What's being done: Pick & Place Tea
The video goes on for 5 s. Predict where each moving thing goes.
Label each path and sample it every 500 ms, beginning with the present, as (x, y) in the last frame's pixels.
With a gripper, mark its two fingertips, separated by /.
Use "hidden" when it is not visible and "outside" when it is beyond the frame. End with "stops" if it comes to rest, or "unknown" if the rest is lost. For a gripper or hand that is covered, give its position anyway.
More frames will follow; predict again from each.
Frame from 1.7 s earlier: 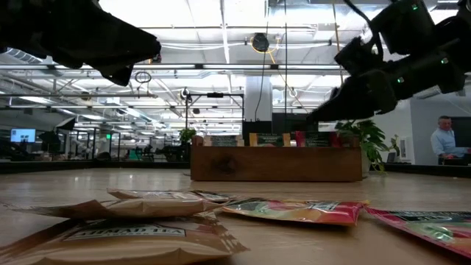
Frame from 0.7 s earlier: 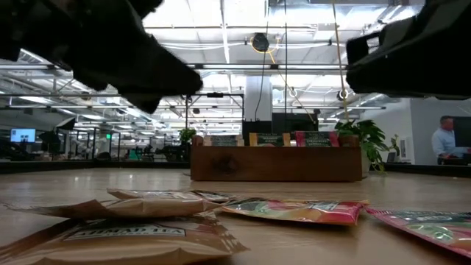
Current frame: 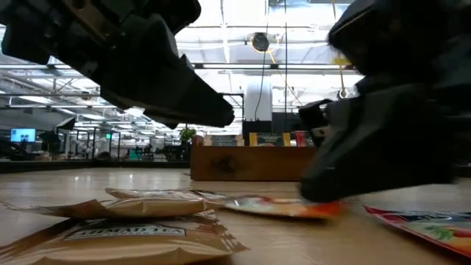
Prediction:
orange mango tea packet: (277, 207) (290, 200) (303, 194) (288, 183) (299, 187) (303, 188) (302, 188) (301, 188) (296, 186) (291, 183) (287, 177)
beige tea packet: (168, 197) (162, 196) (156, 195) stops
red tea packet: (438, 230) (442, 230) (445, 230) (446, 230) (446, 230) (446, 230) (445, 230) (449, 230) (453, 230) stops
robot's left gripper: (235, 120)/(232, 116) (247, 120)/(248, 116) (241, 144)/(243, 142) (242, 143)/(244, 140) (248, 142)/(253, 135) (256, 182)/(271, 169) (260, 180)/(276, 166) (261, 179)/(278, 165) (260, 176)/(277, 163) (257, 181)/(274, 168) (276, 178)/(289, 170)
robot's right gripper: (291, 198)/(291, 198) (296, 217)/(296, 217) (306, 167)/(306, 167) (310, 201)/(310, 201) (319, 213)/(319, 213) (310, 150)/(310, 150) (309, 205)/(309, 205) (308, 161)/(308, 161) (299, 184)/(299, 184) (301, 207)/(301, 207) (305, 217)/(305, 217)

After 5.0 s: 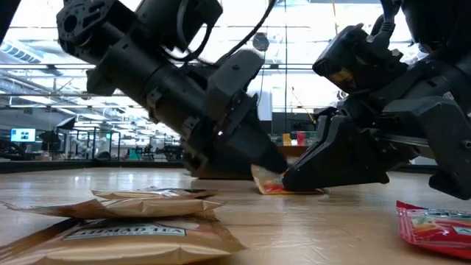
orange mango tea packet: (287, 177) (290, 119) (289, 82) (275, 114) (266, 130) (267, 142) (267, 155) (267, 155) (267, 155) (283, 155) (283, 155)
red tea packet: (453, 230) (446, 230) (440, 230) stops
wooden tea box: (276, 160) (276, 160) (276, 160) (276, 160) (272, 160) (272, 160) (272, 160) (272, 160) (272, 160) (292, 160) (292, 160)
robot's left gripper: (276, 178)/(289, 170) (303, 147)/(303, 147) (284, 72)/(284, 72) (274, 118)/(274, 118) (268, 131)/(268, 131) (267, 143)/(268, 143) (251, 97)/(252, 94) (176, 146)/(176, 145) (194, 175)/(194, 175) (201, 178)/(202, 178) (168, 120)/(168, 119)
robot's right gripper: (305, 217)/(305, 217) (319, 190)/(319, 190) (341, 136)/(341, 136) (350, 144)/(350, 144) (343, 145)/(343, 145) (344, 145)/(344, 145) (342, 154)/(342, 154) (348, 166)/(348, 166) (344, 180)/(344, 180) (339, 181)/(339, 181) (353, 133)/(353, 133)

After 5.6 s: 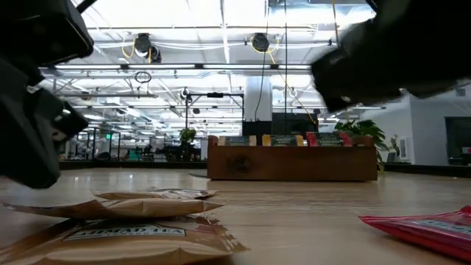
beige tea packet: (118, 208) (118, 208) (118, 203) (114, 204) (115, 201) (114, 198) (116, 197) (117, 196) (118, 195) (97, 195) (79, 194)
beige tea packet: (121, 240) (121, 240) (124, 241) (119, 238) (115, 234) (112, 232) (111, 233) (110, 233) (109, 234) (79, 231) (56, 228)
beige tea packet: (155, 195) (155, 195) (162, 191) (166, 193) (167, 193) (167, 193) (167, 193) (167, 193) (167, 193) hidden hidden
robot's left gripper: (48, 188)/(46, 188) (1, 201)/outside (38, 174)/(26, 173) (58, 204)/(8, 224) (77, 165)/outside (99, 163)/(23, 233) (84, 187)/(9, 253) (88, 196)/(19, 253) (87, 129)/(47, 110) (89, 168)/(96, 139) (38, 208)/(50, 190)
robot's right gripper: (301, 74)/(301, 74) (154, 146)/(154, 146) (146, 181)/(146, 181) (158, 223)/(158, 223) (174, 228)/(174, 228) (171, 225)/(171, 225) (165, 202)/(165, 202) (168, 205)/(168, 205) (175, 227)/(175, 227) (181, 257)/(181, 257) outside

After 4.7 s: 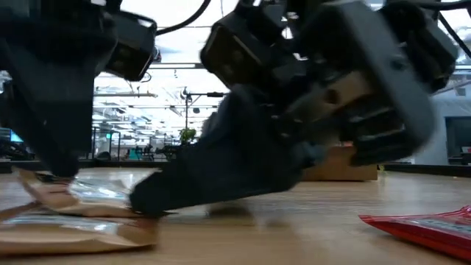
beige tea packet: (87, 195) (76, 194) (74, 189) (111, 124) (168, 95) (227, 102) (253, 98) (265, 92) (259, 85) (254, 78) (245, 93)
beige tea packet: (65, 229) (51, 228) stops
robot's left gripper: (70, 182)/(81, 162) (41, 214)/(52, 192) (67, 197)/(66, 196) (106, 94)/(106, 93) (165, 70)/(165, 69) (220, 84)/(220, 84) (244, 85)/(244, 84) (255, 75)/(255, 75) (259, 71)/(260, 70) (174, 106)/(171, 105) (169, 128)/(164, 130)
robot's right gripper: outside outside outside (218, 157)/(212, 158) (285, 5)/(274, 33) (265, 19)/(256, 47) (265, 30)/(257, 55) (256, 58)/(253, 70) (259, 62)/(259, 62) (249, 50)/(249, 50) (243, 84)/(243, 84)

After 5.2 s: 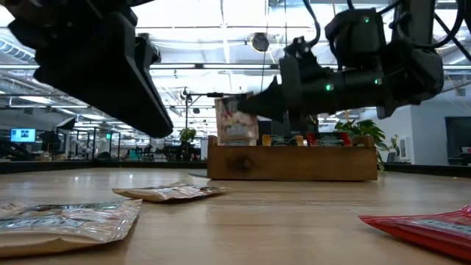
beige tea packet: (237, 120) (240, 136) (239, 143) (239, 145) (239, 147) stops
red tea packet: hidden hidden hidden hidden hidden hidden hidden hidden hidden (462, 191) (382, 195)
robot's left gripper: (172, 136)/(168, 138) (177, 132)/(173, 133) (183, 130)/(181, 130) (187, 127)/(185, 128) (229, 86)/(229, 82) (248, 89)/(248, 85) (218, 141)/(217, 138) (222, 136)/(222, 132) (228, 126)/(228, 122) (232, 119)/(231, 114) (322, 133)/(327, 130)
robot's right gripper: (237, 105)/(237, 105) (239, 125)/(239, 125) (238, 127)/(240, 128) (241, 78)/(244, 82) outside outside outside outside outside outside (403, 225)/(403, 225)

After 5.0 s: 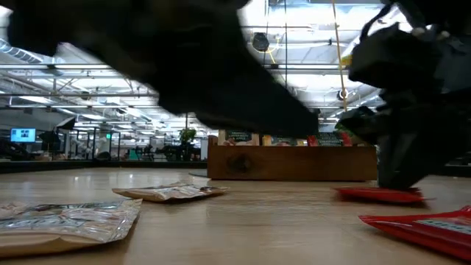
red tea packet: (382, 195) (382, 195) (385, 194) (399, 192) (404, 191) (404, 191) (413, 191) (412, 187) (396, 160) (365, 126) (340, 132)
robot's left gripper: (322, 133)/(327, 130) (361, 167)/(371, 168) (359, 169)/(368, 172) (347, 213)/(355, 217) (346, 216)/(354, 220) (346, 215)/(354, 219) (356, 212)/(365, 215) (358, 217)/(368, 220) (340, 178)/(347, 183) (317, 178)/(322, 185) (310, 184)/(314, 191)
robot's right gripper: (403, 225)/(403, 225) (389, 192)/(389, 192) (390, 137)/(389, 137) (422, 153)/(404, 156) (424, 145)/(411, 152) (434, 171)/(428, 193) (435, 184)/(429, 204) (434, 194)/(433, 195) (401, 130)/(401, 131) (352, 68)/(352, 68) (340, 106)/(340, 106)

